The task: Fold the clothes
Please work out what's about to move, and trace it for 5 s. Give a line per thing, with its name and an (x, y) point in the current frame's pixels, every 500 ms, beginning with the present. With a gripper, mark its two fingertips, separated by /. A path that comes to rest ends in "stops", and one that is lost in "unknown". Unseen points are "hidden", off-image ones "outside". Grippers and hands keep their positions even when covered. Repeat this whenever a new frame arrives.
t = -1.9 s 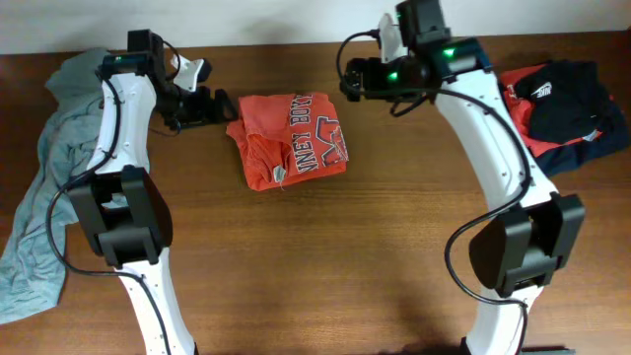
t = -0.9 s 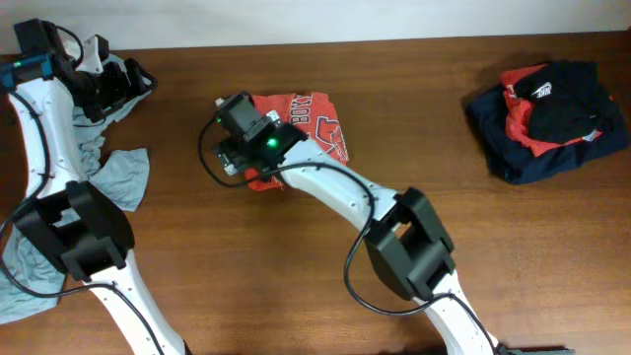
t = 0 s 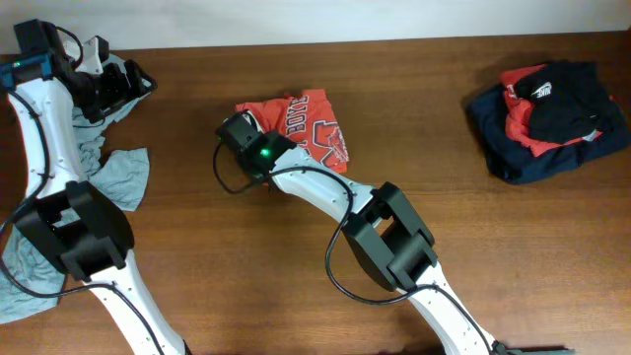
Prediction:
red printed T-shirt: (293, 136) (304, 120) (354, 94) (465, 65) (561, 72) (595, 108) (588, 112) (587, 100) (577, 81) (572, 74) (571, 78)
robot's left gripper: (121, 102)/(156, 83) (121, 102)/(155, 83) (120, 103)/(155, 84) (120, 102)/(155, 83) (119, 104)/(154, 85) (125, 103)/(161, 85) (139, 100)/(177, 86) (138, 101)/(177, 86) (141, 100)/(180, 86) stops
robot's right gripper: (265, 150)/(267, 149) (282, 123)/(284, 122) (369, 65)/(371, 64) (480, 39)/(483, 40) (601, 36)/(603, 38) (629, 89)/outside (621, 73)/(622, 75) (598, 66)/(599, 67) (564, 39)/(565, 41) (523, 27)/(559, 54) outside/(587, 2)

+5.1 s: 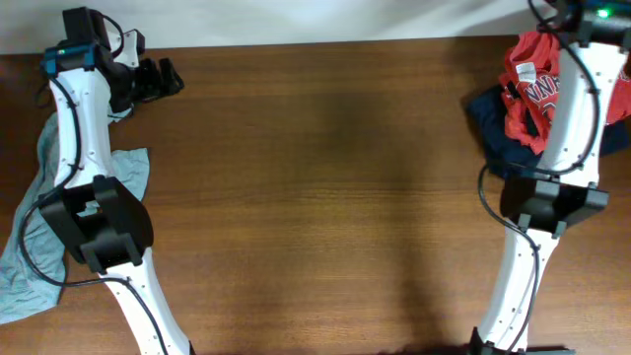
robot's left gripper: (143, 96)/(182, 83) (144, 95)/(184, 83) (154, 91)/(194, 80) (150, 84)/(190, 74) stops
robot's right gripper: outside/(599, 0) (568, 46)/(603, 74) (557, 57)/(591, 85) outside outside (321, 18)/(369, 15) (335, 41)/(384, 12) (395, 23)/outside (479, 147)/(550, 125) (454, 206)/(511, 195) (444, 218)/(496, 210)

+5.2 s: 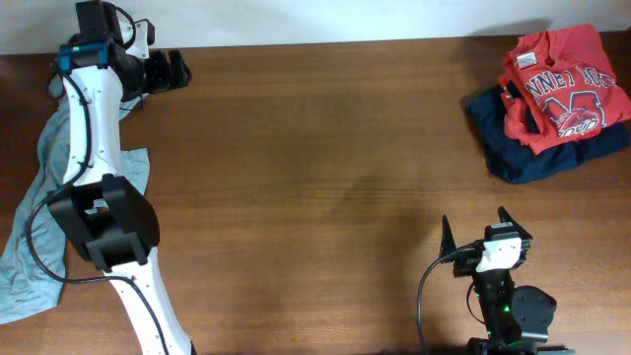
robot's left gripper: (149, 84)/(190, 74) (149, 84)/(190, 74) (151, 92)/(192, 81) (158, 15)/(208, 33) (122, 5)/(190, 40) (157, 125)/(213, 148) (165, 197)/(218, 211) (165, 210)/(217, 223) (164, 220)/(216, 232) (159, 221)/(214, 231) (157, 223)/(212, 230)

